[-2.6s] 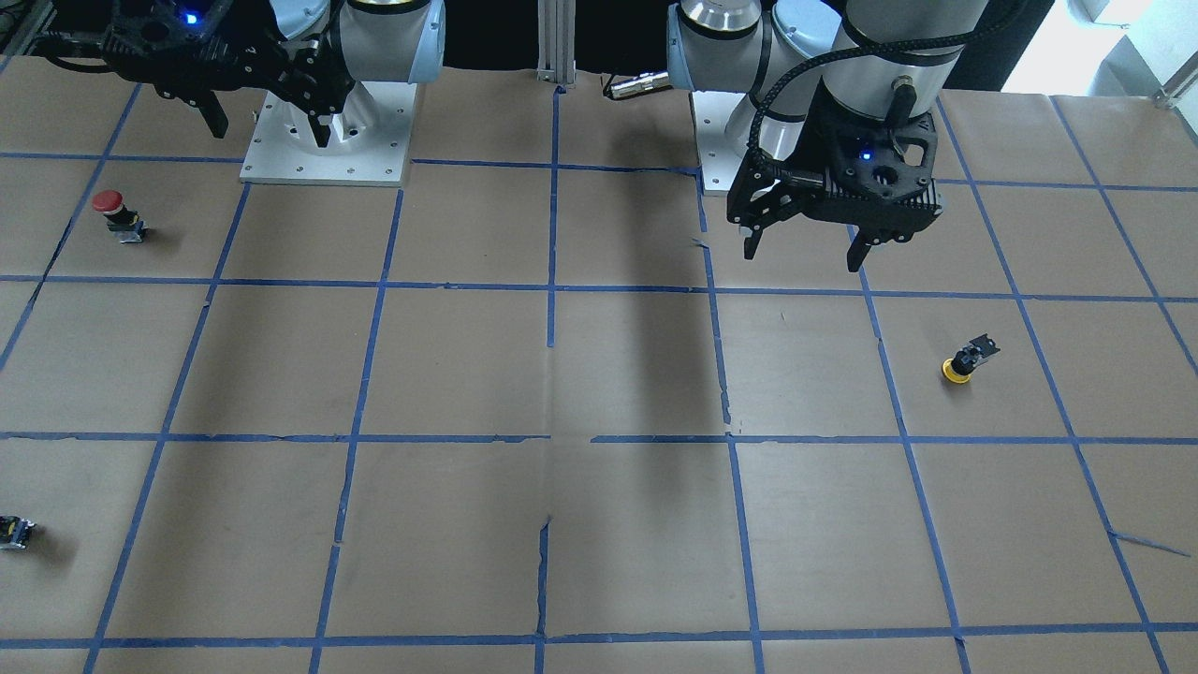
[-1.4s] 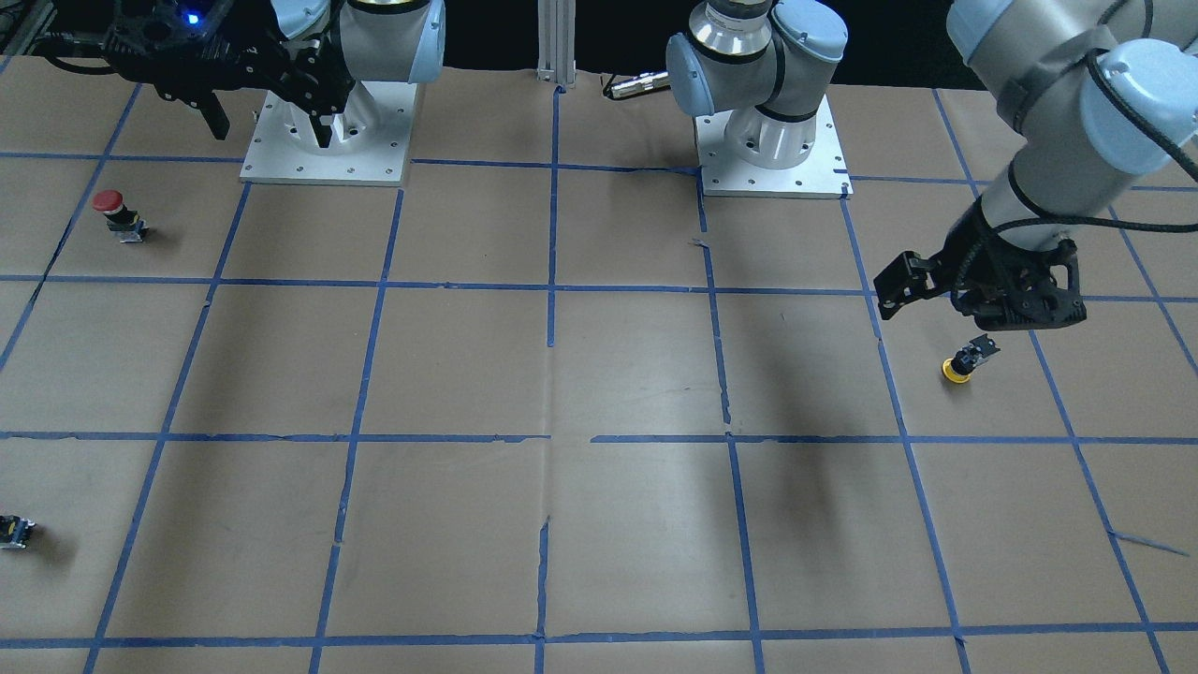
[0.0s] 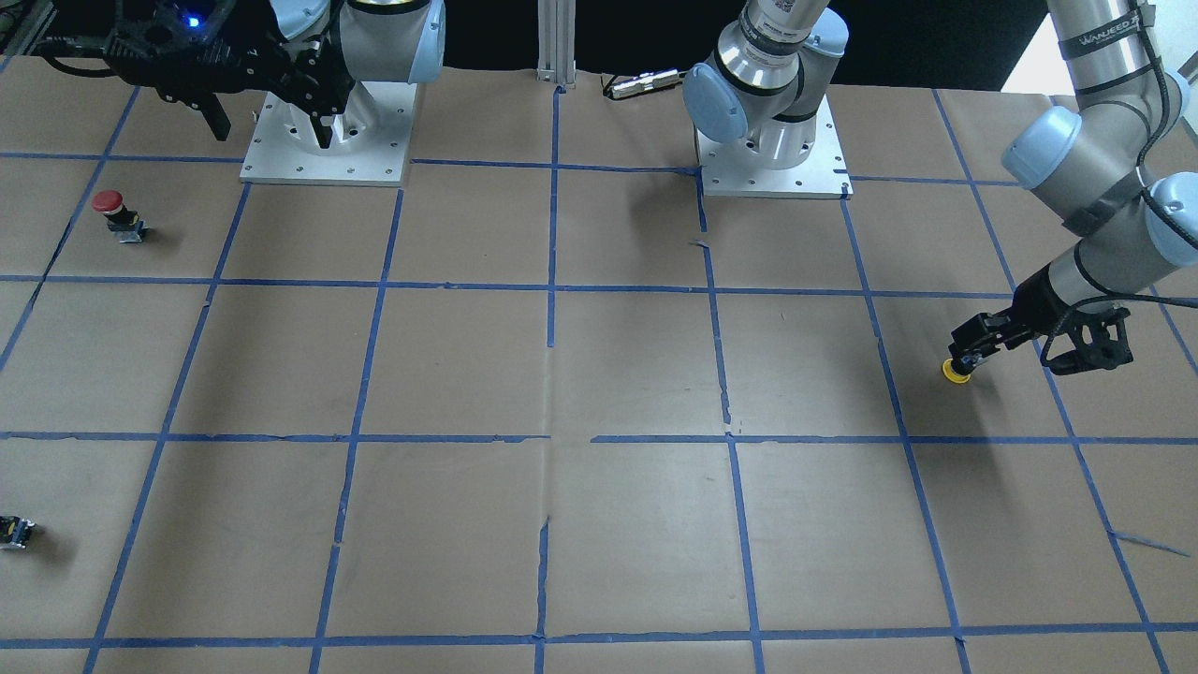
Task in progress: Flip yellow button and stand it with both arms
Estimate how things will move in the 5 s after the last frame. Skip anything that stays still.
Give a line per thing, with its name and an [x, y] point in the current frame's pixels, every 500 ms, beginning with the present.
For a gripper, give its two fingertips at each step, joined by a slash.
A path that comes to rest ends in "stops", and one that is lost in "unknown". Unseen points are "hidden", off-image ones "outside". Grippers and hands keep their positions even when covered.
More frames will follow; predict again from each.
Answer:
yellow push button: [968, 359] [963, 359] [959, 358] [933, 357] [782, 353] [630, 349] [526, 287] [429, 216] [408, 198] [401, 189] [401, 188]
robot's left gripper: [1002, 344]/[953, 353] [997, 346]/[952, 354] [988, 347]/[962, 352] [966, 346]/[942, 348] [822, 345]/[805, 341] [662, 345]/[653, 337] [535, 286]/[533, 271] [459, 219]/[461, 199] [440, 202]/[447, 186] stops
robot's right gripper: [324, 144]/[230, 137] [325, 145]/[231, 137] [327, 145]/[234, 138] [327, 146]/[235, 138] [336, 149]/[247, 138] [387, 164]/[321, 146] [395, 173]/[356, 146] [348, 188]/[334, 155] [342, 195]/[338, 157] [351, 203]/[355, 162] [355, 233]/[362, 187]

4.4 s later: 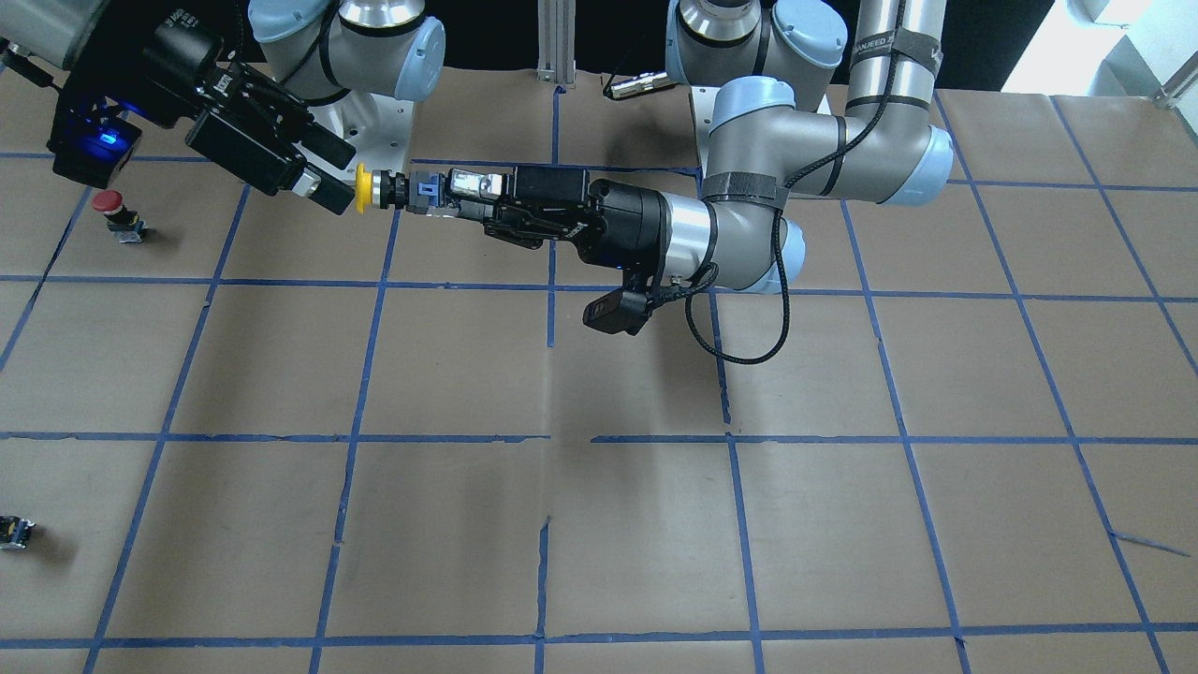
yellow push button: [401, 189] [401, 188] [401, 189] [401, 193] [399, 198] [391, 204] [384, 210] [299, 233] [213, 256] [142, 277] [88, 294]
robot's left gripper: [438, 198]/[446, 183] [438, 197]/[445, 182] [437, 196]/[445, 180] [438, 198]/[445, 183] [437, 195]/[444, 180] [444, 199]/[458, 174] [457, 205]/[452, 167] [525, 238]/[468, 201] [670, 251]/[591, 238] [817, 239]/[724, 229] [857, 230]/[762, 221]
robot's right gripper: [351, 203]/[353, 162] [354, 229]/[361, 184] [360, 236]/[368, 190] [370, 232]/[377, 191] [381, 225]/[385, 202] [377, 227]/[381, 204] [352, 233]/[354, 213] [307, 242]/[288, 236] [242, 248]/[206, 257] [148, 269]/[111, 286] [73, 272]/[39, 292]

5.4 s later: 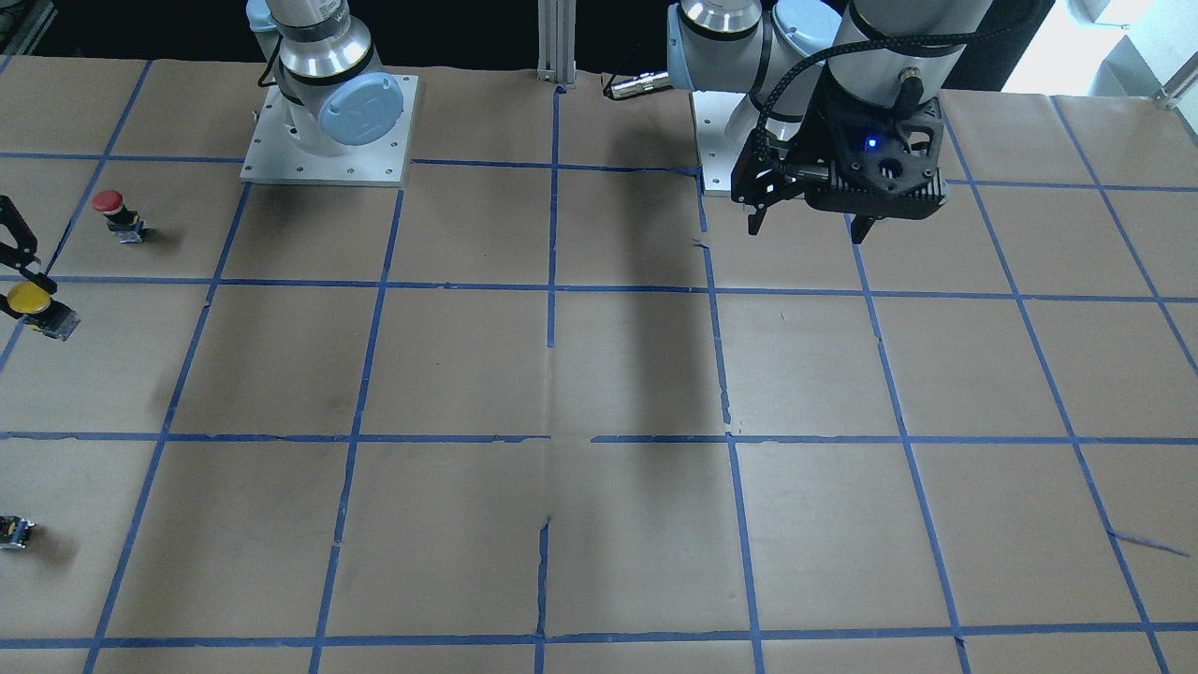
yellow push button: [41, 309] [55, 322] [66, 332] [67, 333] stops
robot's right gripper: [53, 292]/[23, 313] [64, 307]/[39, 329] [71, 310]/[49, 333] [72, 311]/[49, 334] [73, 313]/[50, 337] [72, 315]/[49, 338] [76, 313]/[46, 343] [60, 295]/[7, 340] [63, 244]/outside [216, 214]/[129, 213] [351, 188]/[267, 177]

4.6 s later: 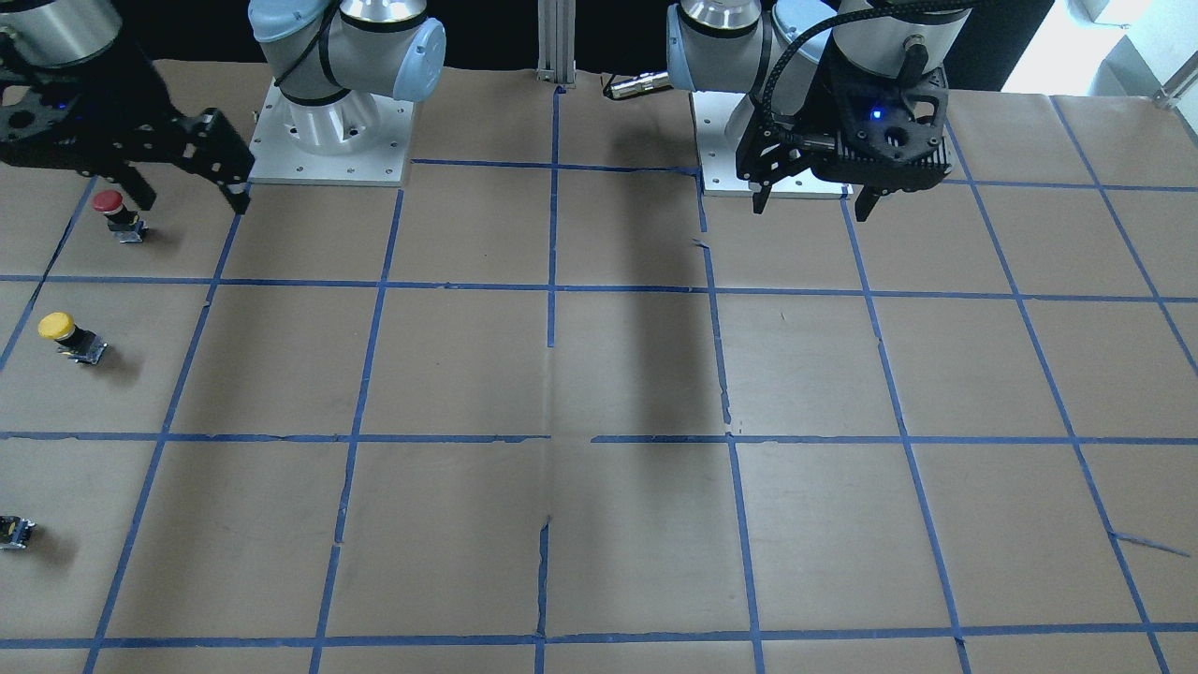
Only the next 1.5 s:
robot's right gripper: [243, 210]/[156, 206] [357, 187]/[272, 176] [323, 189]/[237, 175] [310, 188]/[223, 173]

